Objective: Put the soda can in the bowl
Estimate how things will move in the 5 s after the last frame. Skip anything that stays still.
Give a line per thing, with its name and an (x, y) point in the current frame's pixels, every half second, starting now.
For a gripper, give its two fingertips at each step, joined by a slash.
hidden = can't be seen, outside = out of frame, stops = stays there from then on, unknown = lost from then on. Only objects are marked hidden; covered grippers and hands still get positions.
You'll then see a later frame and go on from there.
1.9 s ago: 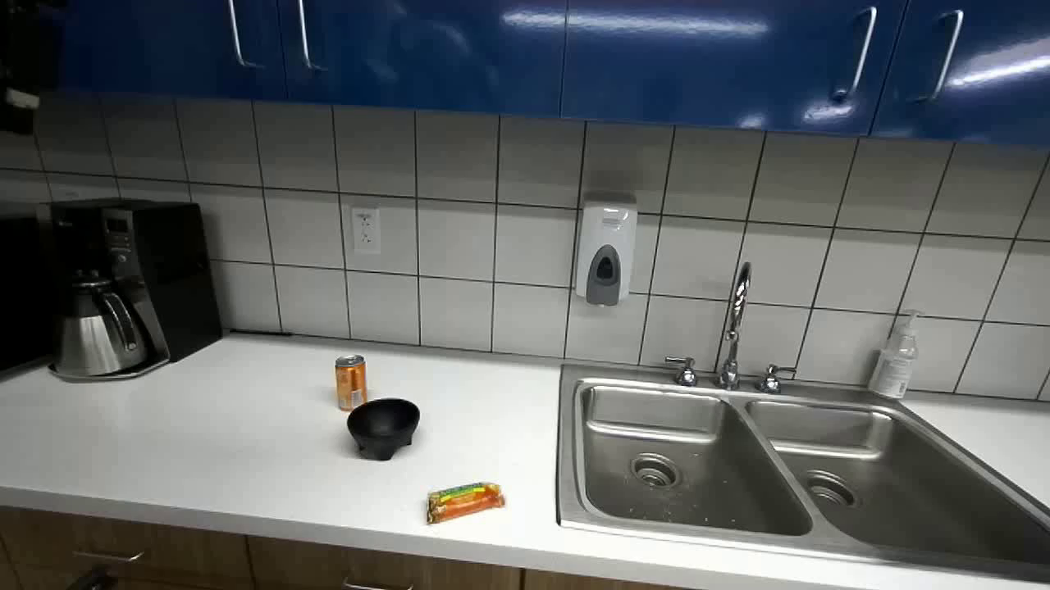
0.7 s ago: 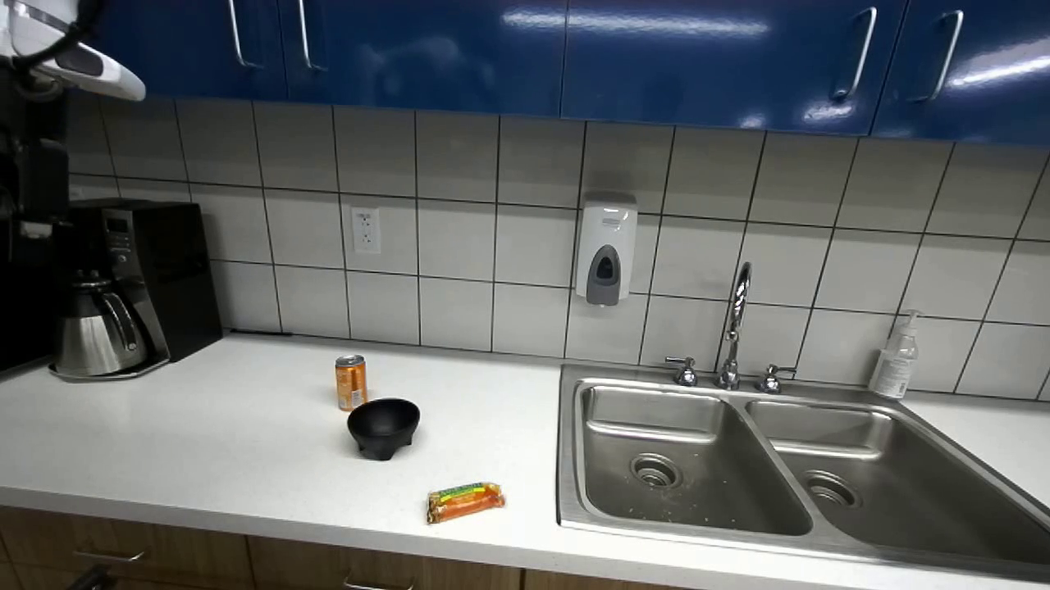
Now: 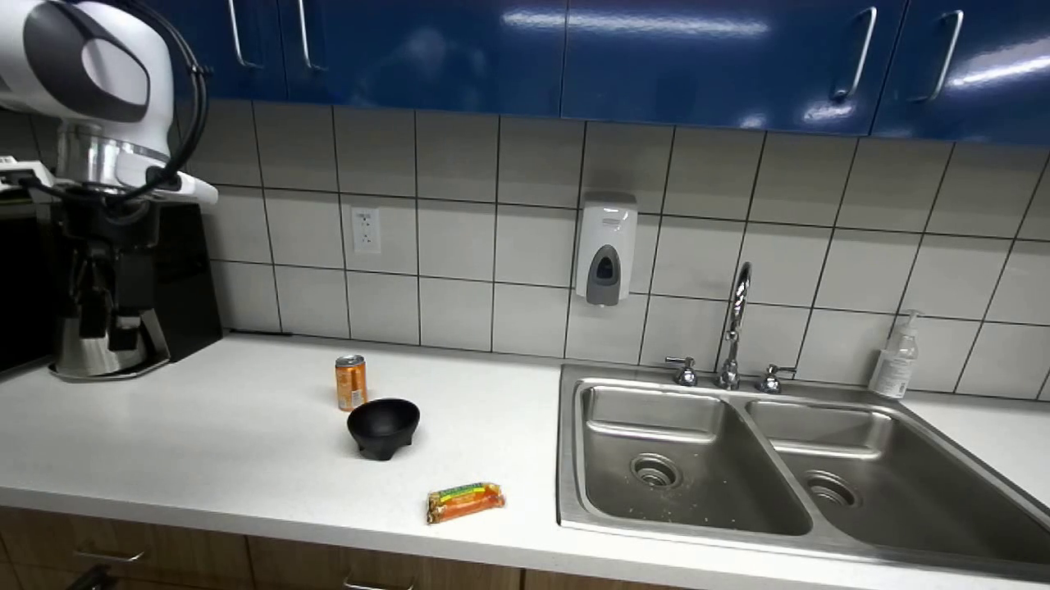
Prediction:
gripper: (129, 349)/(94, 338) (202, 370)/(169, 361) (264, 374)/(229, 367) (308, 379)/(277, 371) (325, 374)/(296, 366) (344, 373)/(316, 366) (350, 373)/(323, 366) (356, 372)/(330, 365) stops

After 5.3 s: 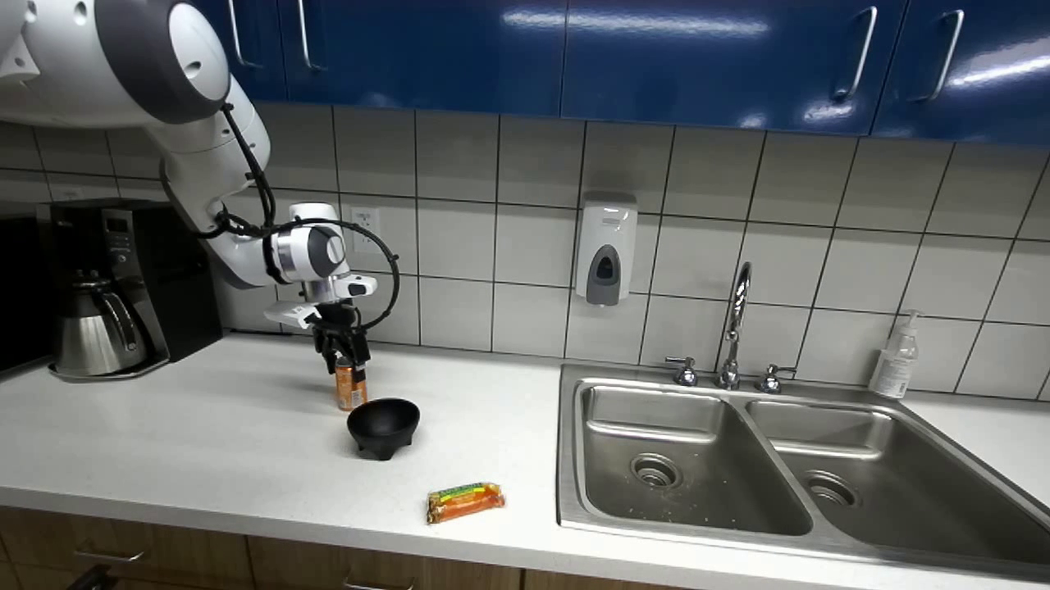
orange soda can: (351, 382) (351, 382) (349, 381) (351, 377) (358, 360) (368, 351) (376, 359) (377, 367) (377, 377) (378, 388) (379, 400)
gripper: (361, 380)/(335, 374) (361, 379)/(335, 372) (359, 382)/(340, 377) (361, 380)/(344, 375) (367, 358)/(350, 352) (380, 351)/(364, 344) (386, 358)/(369, 352) (387, 365)/(369, 359) (387, 375)/(369, 370) (383, 393)/(365, 388) (387, 397)/(370, 392)

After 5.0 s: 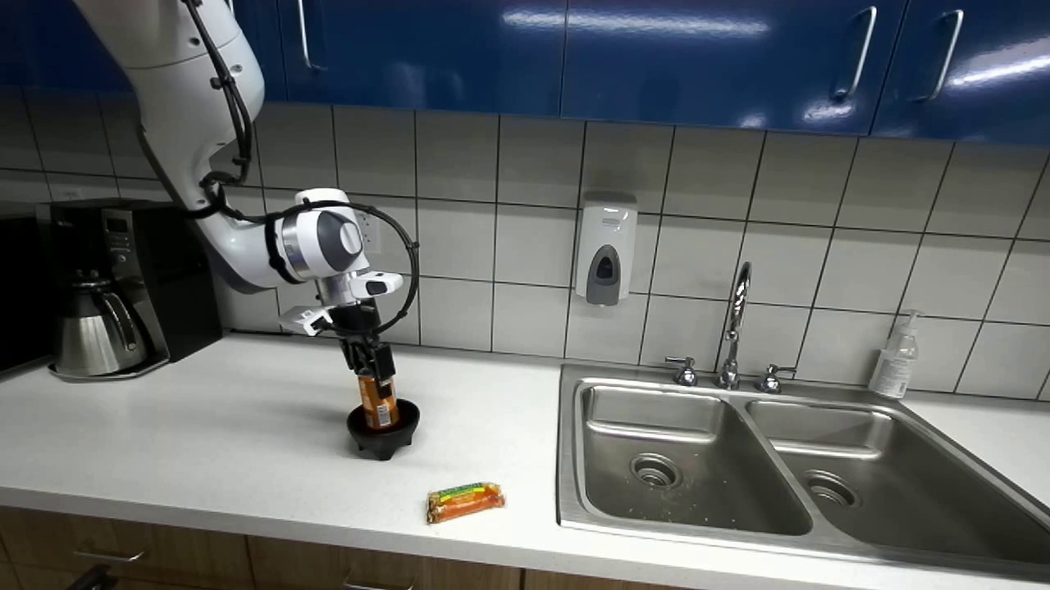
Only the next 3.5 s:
gripper: (387, 397)/(370, 392) (389, 404)/(373, 399) (393, 406)/(377, 400) (398, 399)/(375, 392) (399, 385)/(376, 377) (383, 370)/(361, 358) (365, 375)/(343, 359) (349, 379)/(325, 362)

